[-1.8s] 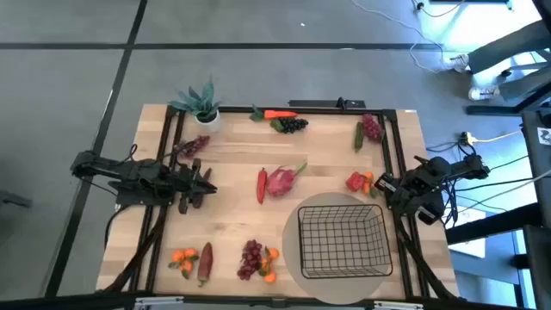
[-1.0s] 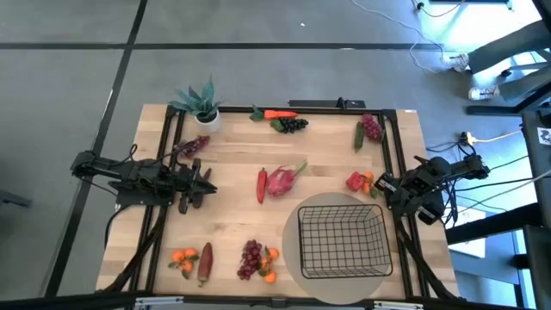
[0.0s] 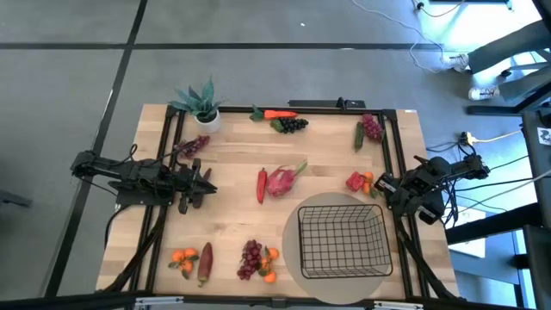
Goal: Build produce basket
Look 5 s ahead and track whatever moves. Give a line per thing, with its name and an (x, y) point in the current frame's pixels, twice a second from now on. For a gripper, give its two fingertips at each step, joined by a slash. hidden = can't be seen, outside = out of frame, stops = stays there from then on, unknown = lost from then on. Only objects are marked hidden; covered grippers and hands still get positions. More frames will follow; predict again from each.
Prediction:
robot's left gripper: (217, 190)/(216, 192) (217, 190)/(216, 192) (217, 190)/(216, 192) (217, 190)/(216, 192) (217, 184)/(217, 187) (211, 165)/(211, 167) (214, 161)/(215, 163) stops
robot's right gripper: (398, 215)/(398, 215) (390, 204)/(390, 204) (356, 187)/(356, 187) (351, 173)/(351, 173) (341, 162)/(341, 162) (334, 156)/(334, 156) (321, 164)/(323, 159) (308, 172)/(308, 165) (300, 174)/(298, 167) (300, 174)/(298, 168) (300, 174)/(299, 171)

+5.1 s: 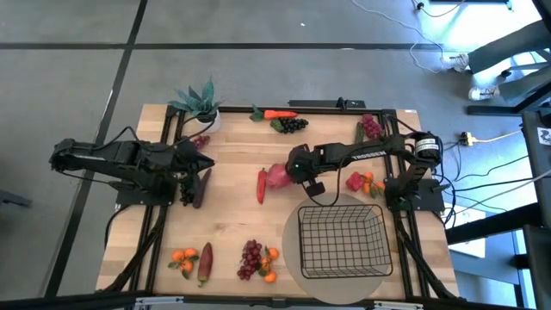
pink dragon fruit: (282, 175) (282, 172) (289, 158) (296, 174) (329, 185) (357, 220) (361, 222) (362, 226) (358, 229) stops
robot's left gripper: (216, 162)/(216, 164) (216, 162)/(216, 164) (216, 162)/(216, 164) (223, 160)/(223, 162) (240, 168)/(241, 170) (249, 170)/(249, 172) stops
robot's right gripper: (300, 173)/(300, 173) (301, 171)/(301, 170) (314, 166)/(314, 166) (322, 181)/(322, 181) (356, 198)/(356, 198) (383, 229)/(383, 229) (387, 233)/(387, 233) (381, 236)/(381, 236) (377, 239)/(377, 239) stops

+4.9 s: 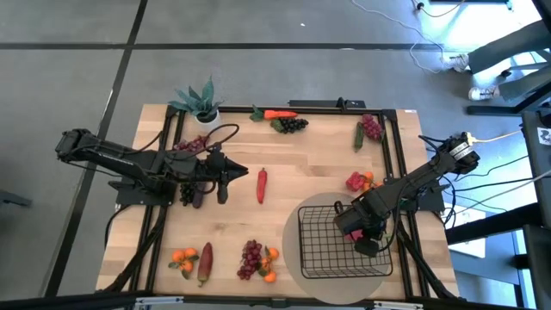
robot's left gripper: (249, 170)/(249, 172) (249, 170)/(249, 172) (249, 173)/(249, 175) (249, 173)/(249, 175) (249, 172)/(249, 174) (237, 156)/(237, 156) (209, 165)/(209, 165) (205, 181)/(207, 182) (203, 180)/(208, 183) (205, 175)/(211, 178) (204, 176)/(210, 178)
robot's right gripper: (375, 237)/(376, 236) (374, 235)/(374, 235) (373, 236)/(373, 231) (374, 232)/(375, 228) (367, 222)/(368, 217) (346, 193)/(347, 188) (333, 180)/(334, 175) (329, 180)/(330, 175) stops

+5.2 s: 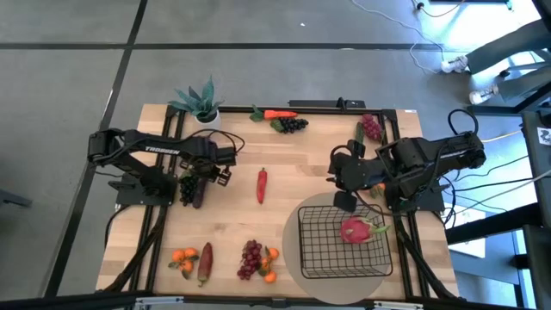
purple eggplant: (201, 189) (201, 189) (200, 189) (207, 189) (236, 181) (244, 184) (252, 187) (257, 189) stops
robot's left gripper: (205, 175)/(210, 178) (204, 176)/(209, 178) (202, 178)/(206, 180) (216, 179)/(217, 180) (252, 171)/(252, 171) (262, 177)/(262, 177) (269, 183)/(269, 183) stops
robot's right gripper: (328, 179)/(329, 173) (328, 178)/(329, 173) (328, 178)/(329, 173) (330, 180)/(331, 175) (332, 187)/(332, 181) (315, 188)/(314, 182) (301, 183)/(300, 177) (287, 177)/(285, 172) (278, 181)/(276, 176) stops

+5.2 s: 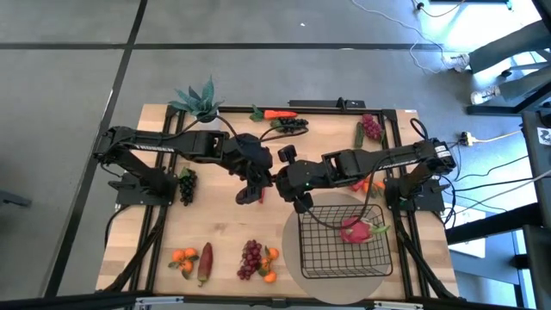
purple eggplant: (257, 189) (260, 187) (283, 185) (300, 186) (313, 190) (321, 189) (324, 195) (326, 219) (331, 234) (337, 246) (343, 257)
robot's left gripper: (273, 180)/(274, 186) (268, 177)/(268, 184) (261, 165)/(261, 172) (258, 166)/(259, 173) (257, 174)/(257, 181) (252, 179)/(251, 186) (251, 178)/(251, 185) (252, 170)/(252, 178) stops
robot's right gripper: (274, 179)/(274, 179) (280, 177)/(280, 177) (302, 176)/(302, 176) (333, 190)/(333, 190) (348, 195)/(348, 195) (343, 200)/(343, 200) (342, 206)/(342, 206) (340, 233)/(340, 233) (344, 237)/(344, 237) (346, 247)/(346, 247) (357, 261)/(357, 261)

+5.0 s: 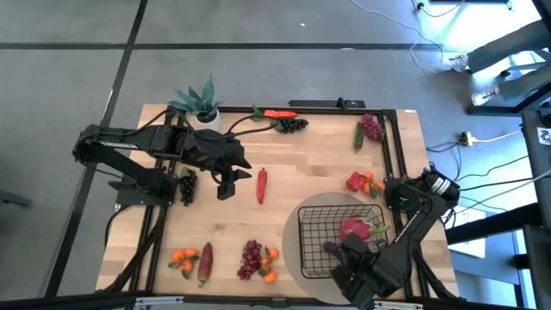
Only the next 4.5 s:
purple eggplant: (343, 257) (350, 257) (356, 257) (362, 257) (362, 258) (362, 260) (362, 260) (362, 260) hidden hidden
robot's left gripper: (252, 168)/(252, 176) (253, 166)/(253, 174) (253, 165)/(253, 172) (252, 180)/(251, 187) (252, 180)/(251, 187) (252, 180)/(251, 187) (252, 180)/(251, 187) (251, 180)/(249, 187) (240, 173)/(242, 178) (215, 170)/(220, 173)
robot's right gripper: (357, 261)/(357, 261) (373, 259)/(373, 259) (379, 259)/(379, 259) (378, 258)/(378, 258) (386, 264)/(386, 264) (386, 265)/(387, 264) (385, 266)/(388, 262) (385, 266)/(388, 262) (376, 252)/(378, 248) (356, 214)/(358, 209)

